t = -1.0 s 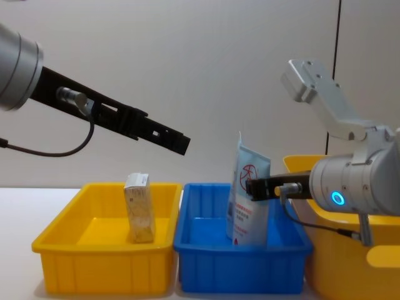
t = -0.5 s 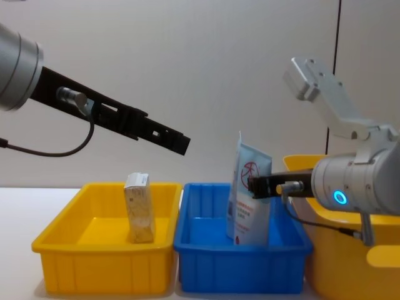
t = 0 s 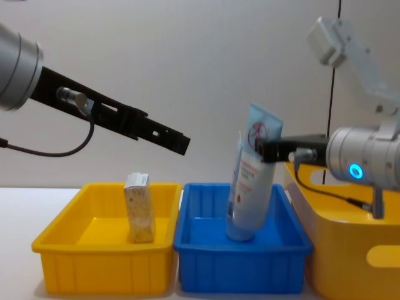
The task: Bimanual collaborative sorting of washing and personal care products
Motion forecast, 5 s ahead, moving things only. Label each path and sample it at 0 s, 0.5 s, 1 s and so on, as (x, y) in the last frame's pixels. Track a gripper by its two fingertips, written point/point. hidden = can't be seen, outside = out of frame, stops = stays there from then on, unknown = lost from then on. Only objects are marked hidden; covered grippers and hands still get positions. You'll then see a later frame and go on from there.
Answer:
white and light blue tube with red logo: (256, 171) (271, 99) (302, 94) (332, 88) (356, 102) (359, 140) (352, 183) stops
right gripper: (258, 147)/(262, 146) (275, 77)/(281, 77) (306, 73)/(311, 73) (336, 68)/(342, 68) (358, 81)/(364, 81) (357, 102)/(376, 101) (348, 110)/(388, 105) (340, 116)/(390, 109) (327, 128)/(373, 122) (309, 146)/(348, 139) (284, 152)/(318, 146)

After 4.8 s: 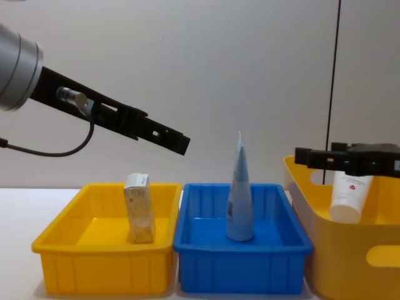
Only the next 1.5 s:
right gripper: (298, 156)/(334, 149) (264, 147)/(295, 140) (251, 141)/(280, 134) (247, 140)/(276, 133)

